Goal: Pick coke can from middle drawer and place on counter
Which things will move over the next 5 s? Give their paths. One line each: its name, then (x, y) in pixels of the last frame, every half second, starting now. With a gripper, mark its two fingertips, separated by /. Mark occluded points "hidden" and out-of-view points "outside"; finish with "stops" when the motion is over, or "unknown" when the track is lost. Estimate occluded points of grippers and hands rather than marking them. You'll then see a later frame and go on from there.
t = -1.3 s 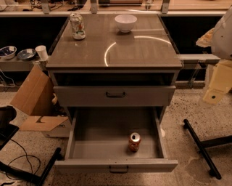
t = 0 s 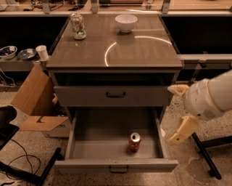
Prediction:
red coke can: (134, 142) (134, 142) (134, 142) (134, 142) (134, 142) (134, 142) (134, 142) (134, 142) (133, 142) (135, 137) (141, 119)
robot gripper with yellow fingers: (169, 89)/(171, 141) (161, 97)/(157, 144) (157, 102)/(151, 148) (153, 104)/(148, 148) (145, 109)/(140, 148) (144, 113)/(139, 147) (140, 118)/(135, 147) (134, 126)/(130, 146) (130, 132)/(128, 146) (131, 128)/(129, 141) (136, 108)/(135, 122)

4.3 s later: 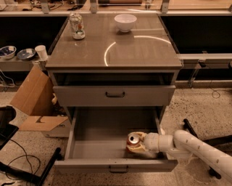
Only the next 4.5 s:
red coke can: (133, 143) (139, 125) (145, 107) (148, 84) (141, 50) (134, 34) (127, 36) (123, 43) stops
robot gripper with yellow fingers: (129, 135)/(127, 147) (134, 115)/(133, 128) (140, 94)/(139, 109) (143, 70)/(142, 85) (138, 37)/(135, 49) (130, 22)/(127, 33) (123, 25)/(120, 35) (118, 33)/(115, 43) stops

